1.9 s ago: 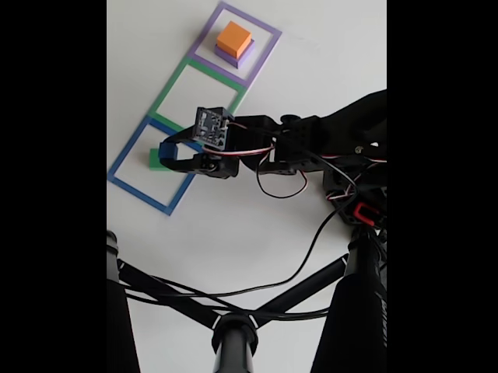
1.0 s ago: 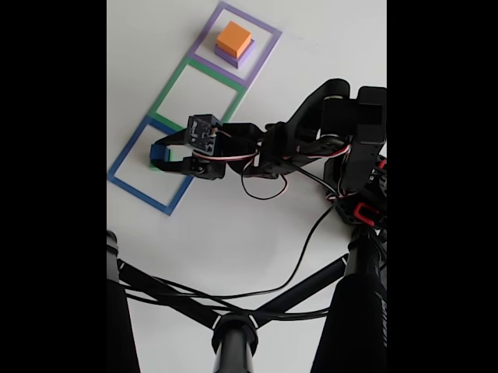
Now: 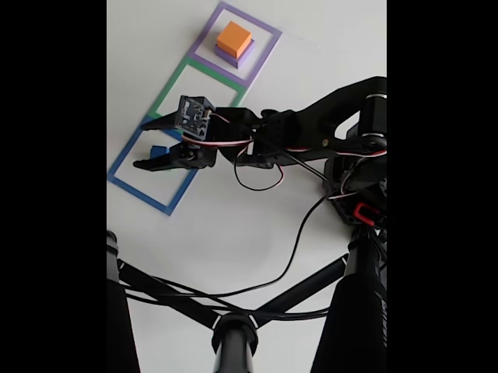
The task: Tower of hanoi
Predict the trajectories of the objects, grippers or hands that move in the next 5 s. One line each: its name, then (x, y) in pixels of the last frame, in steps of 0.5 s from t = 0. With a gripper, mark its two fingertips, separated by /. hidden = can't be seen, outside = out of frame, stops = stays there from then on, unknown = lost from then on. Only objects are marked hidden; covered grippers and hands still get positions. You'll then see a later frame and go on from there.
black robot gripper: (141, 127)/(133, 164) (198, 59)/(193, 72) (234, 38)/(214, 56) (270, 17)/(235, 40) (295, 2)/(248, 30) (280, 11)/(232, 42) (263, 21)/(219, 55) (247, 20)/(206, 54) (240, 26)/(203, 58) (241, 29)/(210, 53) (240, 31)/(214, 49)

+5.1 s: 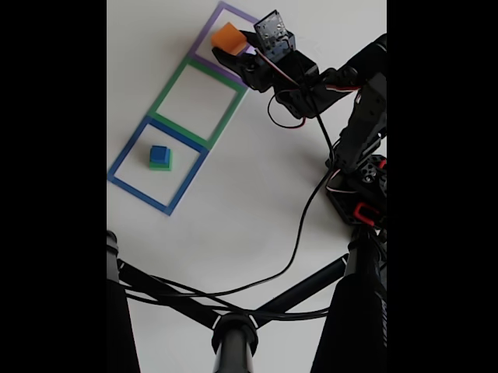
orange block: (229, 40) (231, 15) (263, 30) (244, 52) (225, 74) (206, 96) (214, 96) (210, 94) (204, 95) stops
black robot gripper: (239, 30)/(212, 49) (242, 5)/(214, 28) (276, 19)/(248, 51) (255, 40)/(230, 70) (234, 62)/(211, 90) (212, 83)/(193, 110) (220, 83)/(200, 109) (216, 81)/(196, 106) (209, 83)/(191, 108) (206, 82)/(191, 105) (203, 78)/(193, 96)

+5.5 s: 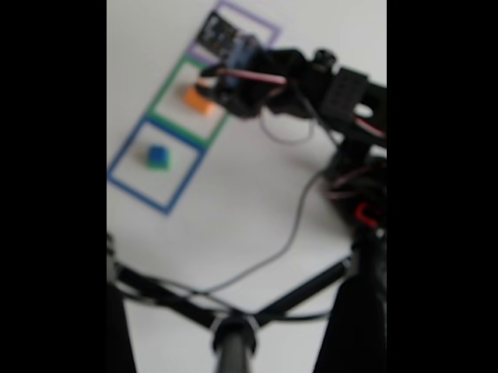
small blue cube: (160, 155) (160, 155) (160, 155) (160, 155) (160, 155) (160, 155) (160, 155) (160, 155) (160, 152) (157, 149) (156, 134)
black robot gripper: (200, 74)/(195, 88) (233, 114)/(231, 127) (219, 124)/(213, 160) (188, 119)/(179, 169) (172, 119)/(163, 172) (165, 124)/(157, 175) (159, 131)/(152, 178) (160, 137)/(153, 170) (161, 138)/(155, 161) (158, 139)/(153, 159) (158, 125)/(152, 145)

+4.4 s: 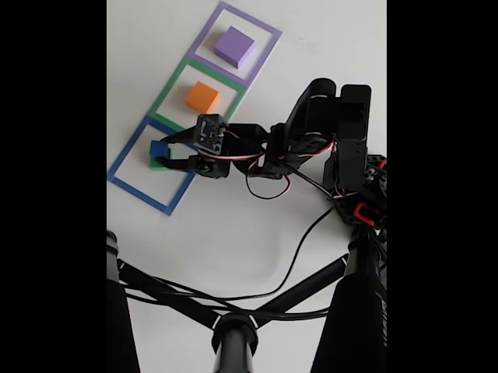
small blue cube: (159, 150) (148, 145) (188, 90) (228, 34) hidden (262, 9) (258, 18) (247, 26) (240, 34) (237, 41) (237, 41)
black robot gripper: (160, 140)/(156, 159) (149, 136)/(145, 156) (193, 81)/(183, 102) (236, 26)/(222, 49) (269, 2)/(252, 13) (275, 3)/(257, 13) (267, 15)/(249, 28) (257, 24)/(239, 35) (249, 32)/(232, 42) (247, 37)/(224, 54) (241, 26)/(215, 46)

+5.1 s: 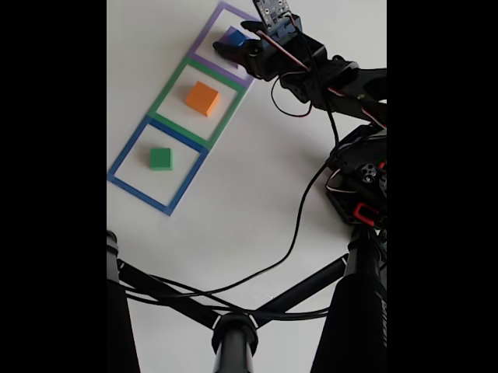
green block: (160, 159) (160, 159) (160, 159) (160, 159) (160, 159) (160, 159) (160, 159) (160, 159) (160, 159) (160, 158) (155, 147)
black robot gripper: (240, 23)/(213, 44) (258, 26)/(246, 42) (235, 89)/(232, 103) (202, 107)/(193, 151) (179, 114)/(168, 168) (166, 126)/(158, 180) (161, 131)/(155, 183) (164, 138)/(158, 185) (161, 145)/(156, 182) (157, 146)/(153, 169) (154, 135)/(147, 160)

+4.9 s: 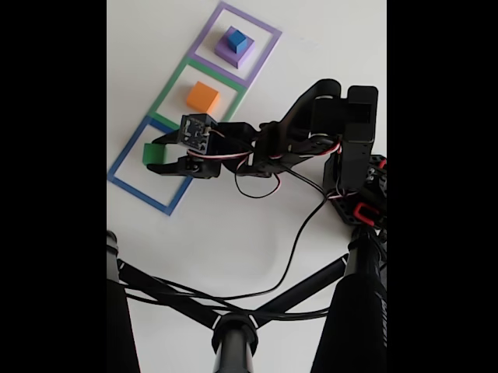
green block: (154, 154) (161, 120) (221, 70) (242, 47) (216, 66) (208, 82) (205, 87) (203, 91) stops
black robot gripper: (152, 142)/(146, 166) (161, 106)/(152, 134) (226, 53)/(211, 86) (251, 31)/(230, 61) (223, 53)/(204, 77) (212, 71)/(196, 92) (209, 75)/(193, 96) (206, 79)/(191, 100) (206, 79)/(191, 101) (208, 78)/(187, 111) (197, 70)/(176, 106)

